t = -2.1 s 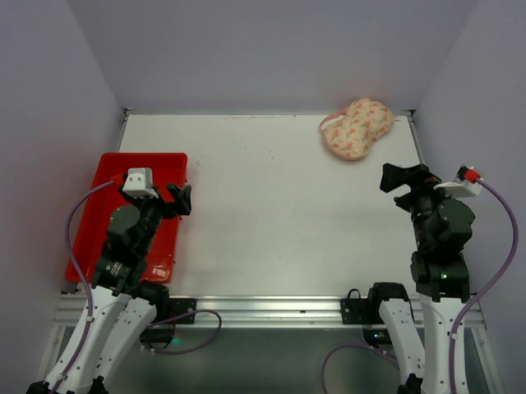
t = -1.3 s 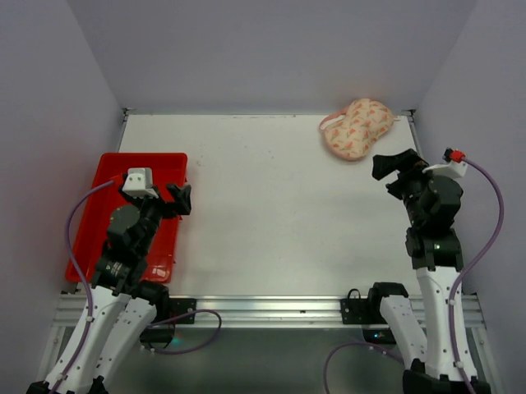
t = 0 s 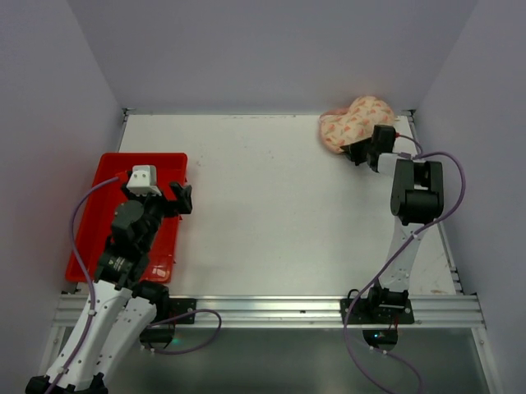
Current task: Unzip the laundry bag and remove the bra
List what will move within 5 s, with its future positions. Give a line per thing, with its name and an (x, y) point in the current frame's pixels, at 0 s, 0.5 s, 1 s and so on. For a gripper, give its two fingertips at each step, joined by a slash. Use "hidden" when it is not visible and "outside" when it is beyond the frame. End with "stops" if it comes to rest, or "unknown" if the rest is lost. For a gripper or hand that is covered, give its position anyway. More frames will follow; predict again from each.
peach floral laundry bag: (356, 125) (313, 163) (265, 206) (225, 242) (232, 236) (257, 215) (267, 209) (263, 209) (259, 209) stops
robot's left gripper: (159, 187)/(190, 186) (158, 187)/(188, 186) (175, 189)/(203, 191) (180, 191)/(208, 195) (179, 192)/(207, 195) (177, 191)/(205, 194) (177, 191)/(205, 194) (177, 191)/(205, 194) (175, 191)/(203, 194) (185, 195)/(211, 196) (230, 213)/(251, 210)
robot's right gripper: (343, 147)/(343, 148) (298, 180)/(298, 180) (293, 198)/(313, 203) (261, 240)/(283, 239) (256, 239)/(257, 239) (291, 219)/(291, 219) (240, 253)/(260, 249) (275, 209)/(297, 208) (231, 246)/(250, 244) (292, 192)/(313, 197) (302, 198)/(320, 205)

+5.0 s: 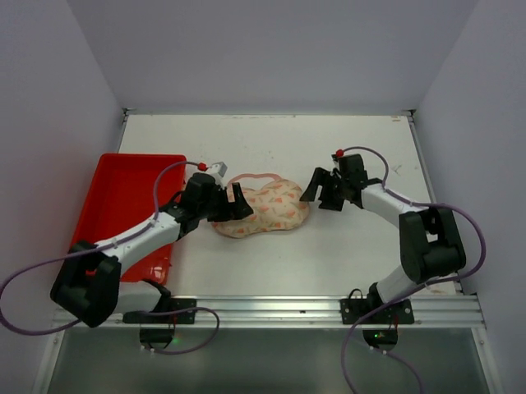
peach floral laundry bag: (258, 209) (263, 203) (263, 202) (262, 201) (263, 201) (263, 200) (262, 200) (262, 200) (261, 200) (261, 203) (267, 200)
robot's left gripper: (231, 213)/(252, 211) (240, 187)/(262, 185) (235, 218)/(255, 213) (253, 233)/(270, 226) (266, 226)/(267, 226) (270, 219)/(270, 219) (270, 215)/(270, 215) (271, 216)/(271, 216) (271, 217)/(271, 217) (271, 220)/(271, 220) (262, 218)/(262, 218)
robot's right gripper: (302, 199)/(318, 206) (290, 228)/(298, 231) (291, 221)/(307, 225) (296, 223)/(314, 227) (296, 229)/(314, 228) (283, 251)/(294, 246) (278, 241)/(288, 237) (275, 238)/(285, 234) (275, 236)/(283, 233) (282, 235)/(282, 235) (294, 237)/(294, 237)

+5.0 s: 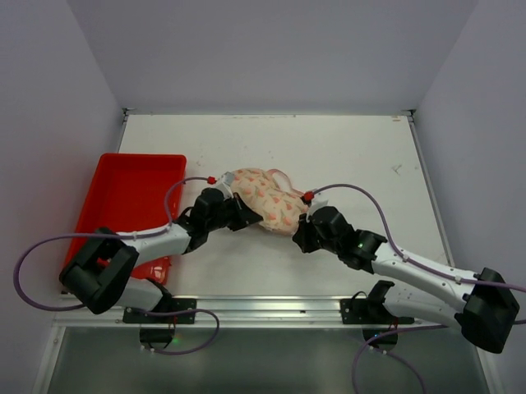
peach floral laundry bag: (268, 200) (274, 198) (279, 196) (282, 196) (285, 201) (299, 217) (295, 222) (287, 219) (281, 201) (276, 198) (280, 195)
robot's left gripper: (261, 217)/(261, 217) (256, 202)/(269, 199) (241, 224)/(253, 216) (256, 224)/(256, 224) (252, 209)/(252, 209) (241, 201)/(256, 192) (250, 222)/(259, 216) (252, 208)/(252, 208) (246, 181)/(257, 175) (244, 211)/(257, 204) (262, 217)/(262, 217)
robot's right gripper: (294, 238)/(294, 238) (272, 238)/(272, 238) (255, 234)/(255, 234) (258, 236)/(258, 236) (296, 234)/(296, 234) (260, 228)/(260, 228) (254, 225)/(254, 225) (282, 234)/(282, 234) (287, 235)/(287, 235) (256, 224)/(256, 224) (262, 231)/(262, 231)

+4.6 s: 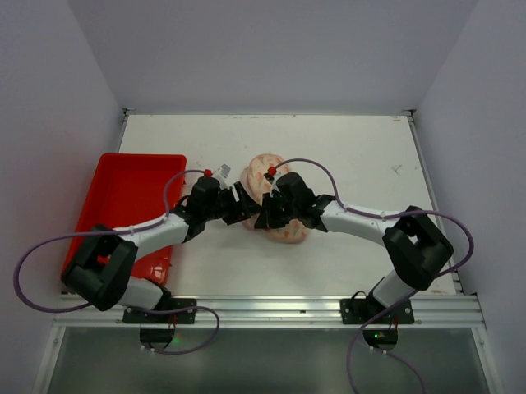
peach floral laundry bag: (275, 198) (281, 194) (287, 190) (287, 188) (286, 190) (285, 194) (276, 201) (270, 204) (270, 204) (271, 204) (277, 203)
robot's left gripper: (251, 215)/(263, 210) (262, 216)/(262, 216) (262, 194)/(263, 193) (235, 208)/(249, 200) (252, 212)/(252, 212) (256, 216)/(256, 216) (251, 244)/(259, 241) (230, 205)/(246, 202) (240, 214)/(247, 213) (246, 207)/(246, 207) (303, 186)/(303, 186)
robot's right gripper: (255, 225)/(255, 225) (271, 234)/(271, 234) (290, 238)/(290, 238) (255, 219)/(255, 219) (253, 225)/(253, 225) (294, 229)/(294, 229) (298, 227)/(307, 228) (305, 209)/(329, 209) (318, 218)/(341, 216) (318, 220)/(342, 218) (328, 217)/(351, 217)

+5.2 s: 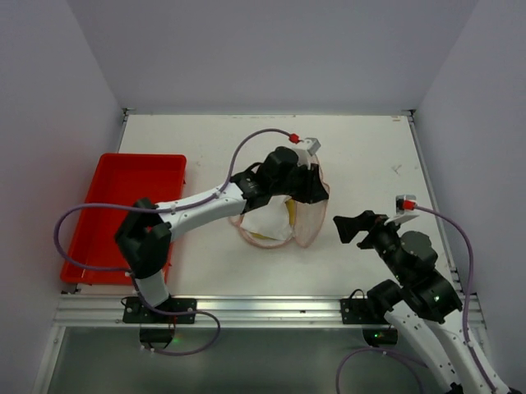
peach floral laundry bag: (280, 204) (295, 211) stops
white bra: (270, 205) (270, 205) (270, 205) (270, 205) (272, 184) (207, 161) (156, 177) (140, 214) (143, 222) stops
robot's left gripper: (322, 194)/(328, 196) (298, 185)/(321, 191) (265, 186)/(286, 189) (275, 197)/(275, 197) (275, 174)/(275, 174) (208, 142)/(208, 142) (133, 151)/(133, 151) (128, 190)/(138, 191) (143, 183)/(174, 179) (247, 176)/(275, 177) (270, 195)/(293, 200)
robot's right gripper: (336, 217)/(360, 218) (354, 217)/(376, 222) (334, 220)/(357, 225) (329, 222)/(352, 226) (329, 222)/(351, 225) (324, 224)/(346, 226) (318, 225)/(339, 226) (318, 226)/(339, 227) (320, 227)/(341, 227) (323, 226)/(345, 228) (322, 228)/(343, 231)

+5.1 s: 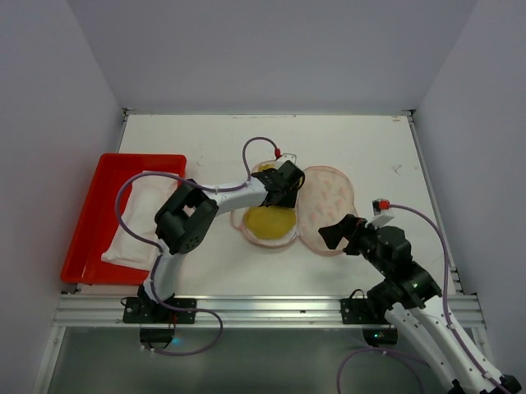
peach floral laundry bag: (295, 208) (293, 204) (293, 204) (293, 204) (293, 204) (293, 204) (293, 204) (293, 204) (293, 204) (269, 211) (263, 214)
yellow bra: (273, 203) (271, 204) (261, 185) (158, 148) (137, 212) stops
robot's left gripper: (270, 197)/(289, 201) (276, 195)/(278, 196) (263, 178)/(265, 178) (158, 147)/(161, 148) (125, 192)/(145, 197) (121, 168)/(155, 162) (150, 189)/(181, 186) stops
robot's right gripper: (321, 230)/(342, 233) (320, 230)/(341, 233) (320, 230)/(341, 234) (318, 231)/(339, 234) (314, 231)/(336, 233) (327, 206)/(352, 217) (343, 187)/(366, 201) (333, 183)/(354, 193) (319, 187)/(340, 196) (273, 213)/(295, 216) (300, 199)/(324, 202)

